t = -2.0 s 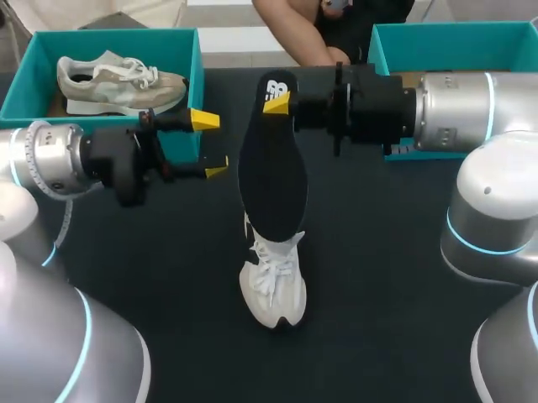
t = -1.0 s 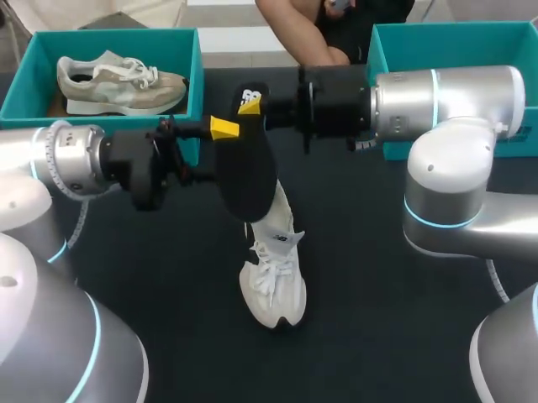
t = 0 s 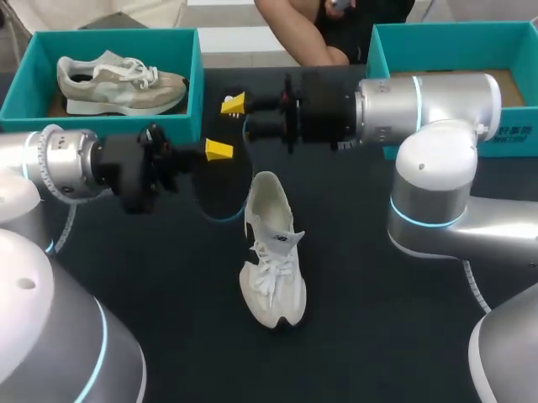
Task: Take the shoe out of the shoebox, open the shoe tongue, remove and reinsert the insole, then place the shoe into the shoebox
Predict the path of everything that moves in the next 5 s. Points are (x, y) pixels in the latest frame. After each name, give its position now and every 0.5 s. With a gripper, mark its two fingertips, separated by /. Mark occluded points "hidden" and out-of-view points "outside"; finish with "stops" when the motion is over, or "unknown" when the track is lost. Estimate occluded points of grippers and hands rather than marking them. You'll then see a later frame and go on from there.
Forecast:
black and blue insole: (224, 157) (209, 151) (209, 149) (209, 147) (209, 145) (208, 144) (206, 143) (203, 142) (202, 144) (203, 152) (207, 162)
robot's left gripper: (232, 157)/(233, 159) (217, 150)/(218, 153) (218, 150)/(219, 153) (217, 149)/(218, 151) (217, 142)/(217, 145) (213, 151)/(213, 155) (211, 145)/(211, 149) (210, 148)/(210, 151) (208, 144)/(207, 145) (210, 144)/(209, 143) (213, 152)/(212, 150)
robot's right gripper: (222, 115)/(224, 129) (255, 97)/(261, 135) (263, 101)/(269, 139) (304, 100)/(307, 139) (308, 100)/(311, 139) stops

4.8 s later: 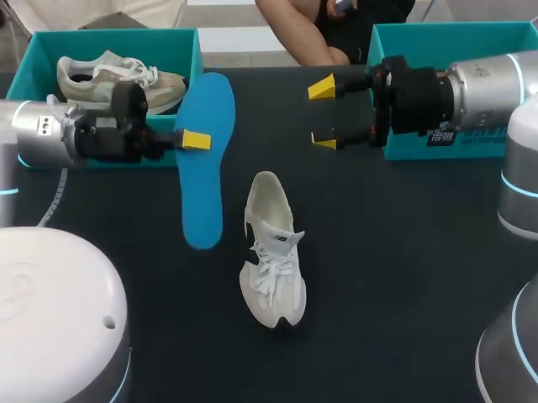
black and blue insole: (204, 155) (212, 171) (222, 164) (230, 162) stops
robot's left gripper: (210, 147)/(210, 145) (219, 157)/(219, 154) (228, 148)/(227, 146) (237, 147)/(236, 145) stops
robot's right gripper: (308, 101)/(311, 140) (308, 101)/(311, 139) (284, 115)/(304, 145) (251, 114)/(290, 136) (233, 112)/(282, 125) (213, 119)/(269, 123) (199, 130)/(257, 125) (195, 132)/(251, 125) (192, 129)/(249, 128) (220, 124)/(276, 129) (244, 127)/(293, 141)

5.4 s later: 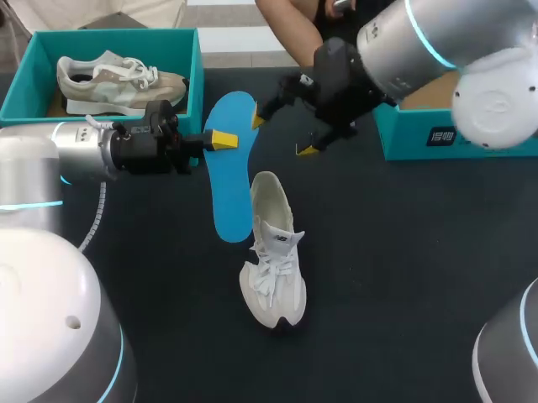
black and blue insole: (231, 162) (231, 162) (231, 162) (231, 164) (219, 137) (219, 117) (220, 114) (219, 125) (219, 130) (225, 134) (232, 137)
robot's left gripper: (237, 147)/(236, 145) (237, 147)/(236, 145) (237, 147)/(236, 145) (237, 148)/(237, 146) (225, 132)/(225, 132) (223, 124)/(223, 126) (233, 124)/(232, 127) (229, 131)/(229, 134) (229, 133)/(229, 137) (234, 137)/(234, 140) (237, 140)/(236, 143)
robot's right gripper: (253, 130)/(294, 152) (266, 129)/(291, 156) (277, 134)/(287, 163) stops

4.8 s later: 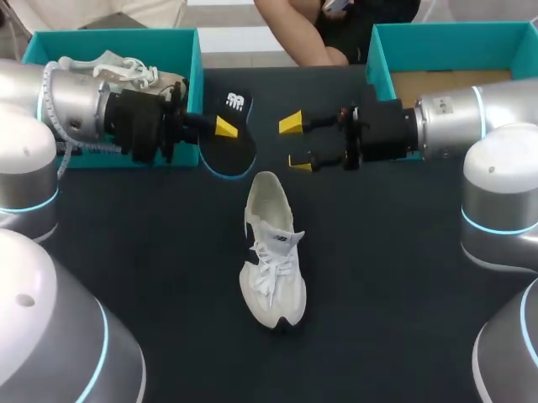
black and blue insole: (230, 137) (235, 137) (240, 137) (247, 136) (253, 136) (263, 129) (278, 113) (277, 101) (276, 95) (277, 98) (271, 117)
robot's left gripper: (236, 138)/(235, 141) (239, 141)/(239, 143) (251, 140)/(251, 142) (264, 141)/(264, 143) (263, 141)/(263, 143) (257, 125)/(258, 144) (227, 122)/(225, 171) (220, 150)/(218, 197) (223, 153)/(219, 199) (224, 170)/(215, 214) (229, 180)/(219, 222)
robot's right gripper: (279, 134)/(288, 163) (274, 138)/(281, 169) (258, 145)/(263, 171) (249, 153)/(251, 167) (249, 160)/(249, 162) (255, 152)/(256, 153) (270, 141)/(270, 141) (266, 137)/(266, 137) (267, 134)/(267, 133) (272, 137)/(272, 136) (263, 159)/(263, 158)

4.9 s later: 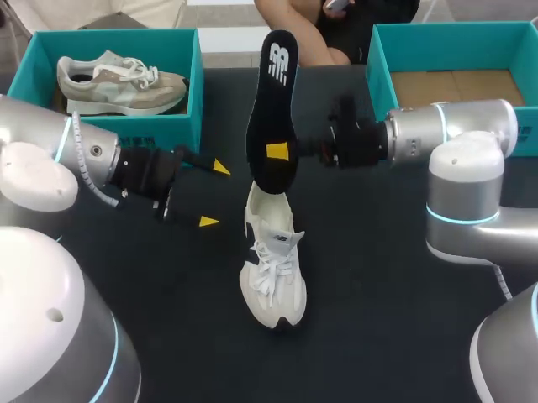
black and blue insole: (273, 115) (262, 126) (263, 133) (263, 140) (265, 151) (270, 166) (270, 177) (268, 177) (268, 185) (269, 194) (269, 200)
robot's left gripper: (227, 180)/(217, 223) (236, 178)/(224, 220) (241, 178)/(230, 220) stops
robot's right gripper: (266, 155)/(267, 154) (258, 164)/(258, 163) (260, 174)/(260, 173) (259, 176)/(259, 175) (259, 185)/(259, 184) (266, 203)/(266, 202) (267, 220)/(267, 219) (262, 208)/(263, 202) (261, 201)/(261, 201) (268, 222)/(268, 222) (262, 205)/(263, 200)

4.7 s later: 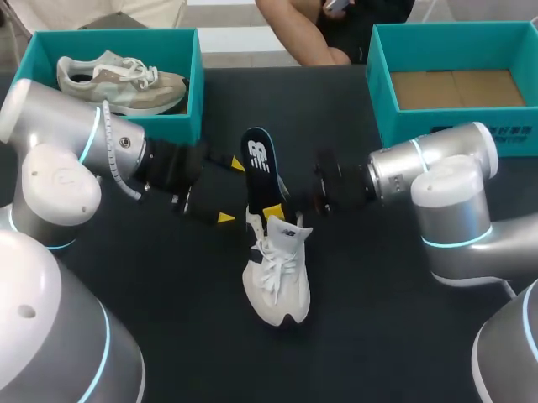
black and blue insole: (269, 196) (269, 202) (268, 208) (268, 213) (270, 222) (271, 225) (271, 220) stops
robot's right gripper: (265, 219)/(266, 215) (262, 203)/(262, 202) (268, 221)/(268, 221) (261, 210)/(262, 206) (266, 219)/(266, 218) (268, 223)/(269, 221) (263, 209)/(263, 209) (267, 213)/(268, 211) (272, 220)/(273, 218) (272, 222)/(273, 221) (274, 228)/(275, 228)

